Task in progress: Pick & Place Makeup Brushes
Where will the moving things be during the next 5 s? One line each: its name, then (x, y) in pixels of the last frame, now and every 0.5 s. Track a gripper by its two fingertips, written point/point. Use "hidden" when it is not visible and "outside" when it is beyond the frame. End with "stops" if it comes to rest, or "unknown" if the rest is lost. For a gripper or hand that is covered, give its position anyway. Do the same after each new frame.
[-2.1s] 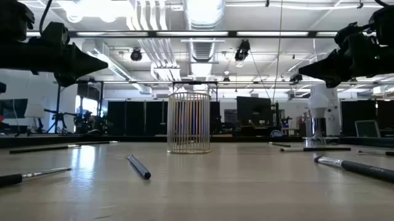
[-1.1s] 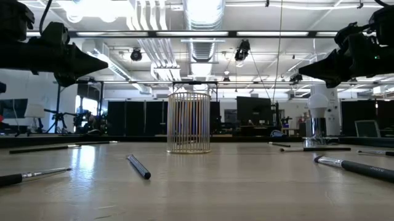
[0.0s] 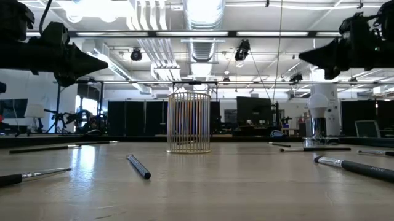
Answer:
black makeup brush with long silver ferrule: (315, 149) (315, 149) (315, 149) (315, 149) (315, 149) (318, 149) (321, 149) stops
robot's right gripper: (299, 55)/(299, 55) (298, 36)/(298, 36) (293, 86)/(293, 86) (299, 115)/(297, 117) (286, 135)/(281, 137) (285, 150)/(282, 150) (288, 156)/(287, 156) (280, 133)/(280, 133) (277, 92)/(277, 92) (292, 143)/(290, 143) (286, 149)/(284, 148)

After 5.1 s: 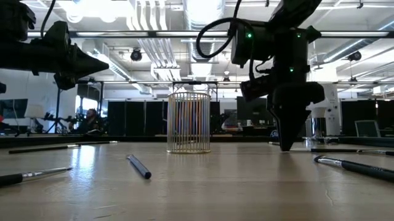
black makeup brush with long silver ferrule: (323, 150) (329, 145) (319, 138) (299, 126) (248, 86) (208, 56) (184, 78) (178, 103) (180, 111) (185, 116) (189, 120)
robot's left gripper: (106, 73)/(106, 73) (106, 73)/(106, 73) (106, 73)/(106, 73) (106, 73)/(106, 73) (106, 73)/(106, 73) (106, 73)/(106, 73) (106, 73)/(106, 73) (106, 74)/(106, 74) (106, 74)/(106, 74) (106, 77)/(106, 77) (106, 82)/(106, 82)
robot's right gripper: (287, 151)/(285, 150) (290, 156)/(289, 156) (284, 143)/(284, 143) (264, 100)/(264, 100) (235, 50)/(235, 50) (208, 3)/(208, 3) (180, 47)/(180, 47) (180, 68)/(180, 69) (182, 72)/(182, 72) (185, 78)/(188, 81) (214, 66)/(214, 67)

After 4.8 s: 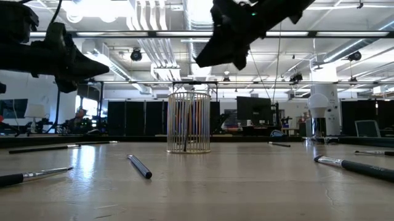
slim black makeup brush: (45, 149) (45, 149) (45, 149) (45, 149) (44, 149) (85, 126) (137, 96) (160, 77) (163, 64) (165, 59) (183, 40)
robot's left gripper: (106, 77)/(106, 76) (109, 88)/(109, 88) (87, 112)/(88, 112) (75, 136)/(82, 136) (77, 142)/(80, 142) (89, 127)/(89, 127) (144, 72)/(144, 72) (156, 48)/(156, 48) (160, 33)/(160, 33) (160, 32)/(160, 32) (150, 41)/(151, 37)
robot's right gripper: (199, 63)/(200, 65) (226, 68)/(226, 68) (235, 75)/(235, 75) (236, 76)/(236, 76) (236, 76)/(236, 76) (236, 76)/(236, 76) (233, 74)/(233, 74) (200, 61)/(201, 64) (166, 47)/(170, 54) (159, 41)/(159, 42) (181, 21)/(181, 21)

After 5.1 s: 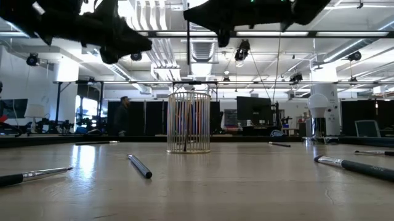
slim black makeup brush: (188, 36) (192, 68) (186, 100) (187, 120) stops
robot's left gripper: (148, 46)/(149, 43) (140, 63)/(141, 59) (140, 66)/(141, 62) (140, 66)/(141, 62) (140, 68)/(141, 64) (135, 87)/(135, 87) (143, 105)/(143, 105) (114, 129)/(116, 130) (111, 134)/(116, 135) (110, 138)/(115, 138) (110, 138)/(116, 138)
robot's right gripper: (185, 16)/(185, 17) (186, 58)/(186, 59) (182, 73)/(182, 74) (181, 73)/(184, 78) (209, 62)/(209, 63) (235, 77)/(235, 77) stops

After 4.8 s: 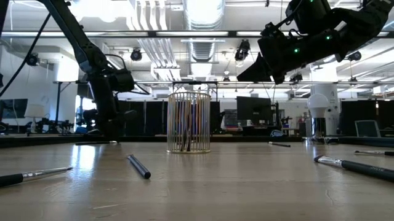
slim black makeup brush: (97, 143) (97, 143) (97, 143) (97, 143) (97, 142) (98, 140) (98, 137) (126, 113) (143, 86) (150, 66) (154, 54)
robot's left gripper: (110, 138)/(115, 138) (110, 138)/(116, 138) (110, 138)/(116, 138) (111, 138)/(115, 138) (112, 139)/(113, 139) (110, 139)/(111, 140) (114, 131)/(114, 131) (135, 97)/(135, 97) (145, 64)/(145, 64) (149, 43)/(149, 43) (151, 33)/(151, 33)
robot's right gripper: (237, 80)/(237, 80) (237, 80)/(237, 80) (237, 80)/(237, 80) (237, 80)/(237, 80) (237, 80)/(237, 80) (237, 80)/(237, 80) (237, 80)/(237, 80) (237, 79)/(237, 79) (227, 67)/(227, 67) (200, 53)/(200, 53) (167, 44)/(169, 49)

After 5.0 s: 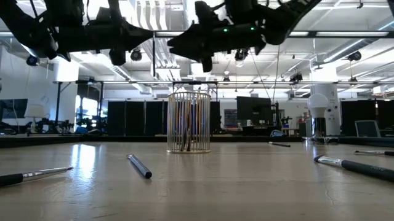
slim black makeup brush: (154, 54) (155, 52) (155, 51) (156, 51) (157, 51) (157, 52) (158, 53) (161, 53) (164, 52) (182, 48) (204, 50)
robot's left gripper: (151, 33)/(151, 33) (152, 30)/(152, 30) (152, 30)/(152, 30) (152, 30)/(152, 30) (152, 30)/(152, 30) (153, 29)/(153, 29) (153, 30)/(153, 30) (153, 31)/(153, 31) (153, 31)/(153, 30) (151, 40)/(151, 35) (152, 46)/(153, 42)
robot's right gripper: (167, 44)/(169, 49) (155, 30)/(157, 36) (155, 35)/(157, 39) (156, 35)/(159, 43) (150, 43)/(152, 51) (149, 41)/(150, 42) (150, 42)/(150, 43) (150, 43)/(150, 43) (155, 42)/(156, 42) (173, 38)/(173, 38) (194, 40)/(194, 40)

